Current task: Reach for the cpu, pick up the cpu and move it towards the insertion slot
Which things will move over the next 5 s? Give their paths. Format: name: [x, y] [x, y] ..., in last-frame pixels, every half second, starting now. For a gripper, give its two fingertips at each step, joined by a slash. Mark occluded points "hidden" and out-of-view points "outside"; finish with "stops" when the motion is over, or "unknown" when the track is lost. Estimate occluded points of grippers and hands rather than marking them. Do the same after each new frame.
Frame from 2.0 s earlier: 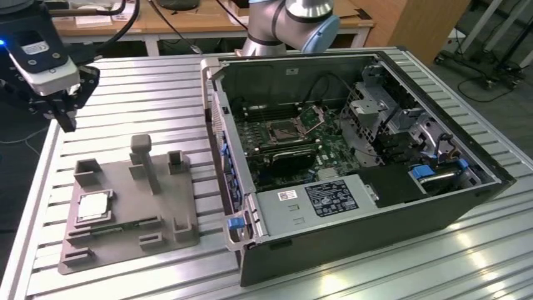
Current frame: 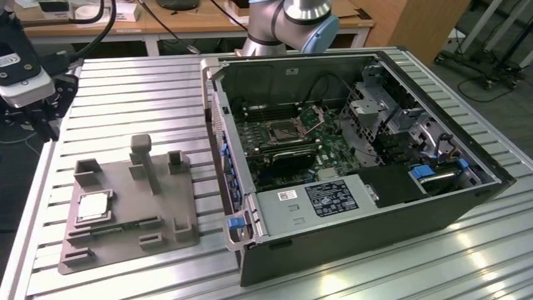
gripper: [88, 172]/[83, 173] [89, 172]/[83, 173] [96, 171]/[90, 172] [96, 171]/[91, 172] [101, 172]/[86, 175] [106, 176]/[79, 182] [109, 180]/[78, 186] [109, 180]/[78, 186] [109, 180]/[78, 186] [109, 180]/[78, 186] [110, 184]/[80, 190]

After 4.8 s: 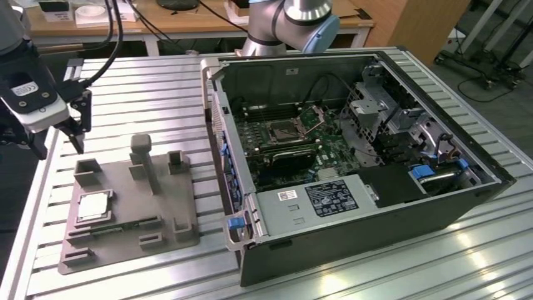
gripper: [110, 182]/[79, 188] [111, 186]/[81, 192] [113, 191]/[83, 197] [114, 194]/[85, 200] [116, 197]/[87, 203] [116, 198]/[87, 204] [116, 198]/[87, 204] [117, 197]/[86, 204] stops

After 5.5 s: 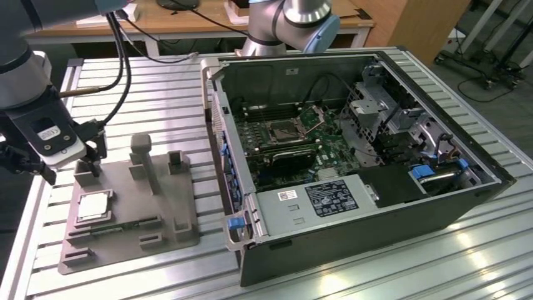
gripper: [122, 202]/[85, 210] [123, 206]/[87, 214] [124, 211]/[88, 220] [127, 217]/[91, 225] [129, 219]/[94, 227] [130, 222]/[96, 230] [131, 224]/[98, 231] [132, 227]/[98, 234] [133, 228]/[100, 235] stops

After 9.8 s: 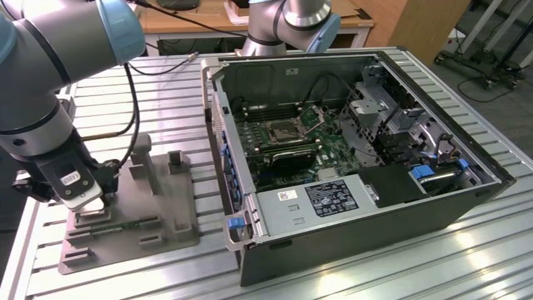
silver CPU chip: [89, 201] [89, 200] [88, 198] [87, 197] [86, 196] [86, 195] [85, 194] stops

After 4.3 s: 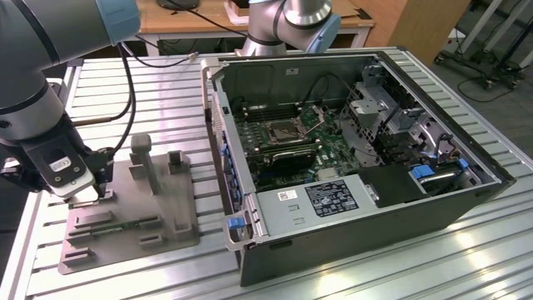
silver CPU chip: [83, 193] [83, 192] [82, 191] [82, 190] [81, 189] [81, 188] [80, 186] [79, 185] [77, 183] [76, 181] [74, 178]
gripper: [126, 221]/[99, 226] [126, 221]/[99, 226] [126, 220]/[98, 225] [125, 219]/[97, 224] [124, 217]/[96, 222] [124, 217]/[96, 222] [124, 217]/[96, 222] [123, 216]/[95, 220] [122, 214]/[94, 219] [121, 212]/[92, 216] [119, 210]/[90, 214]

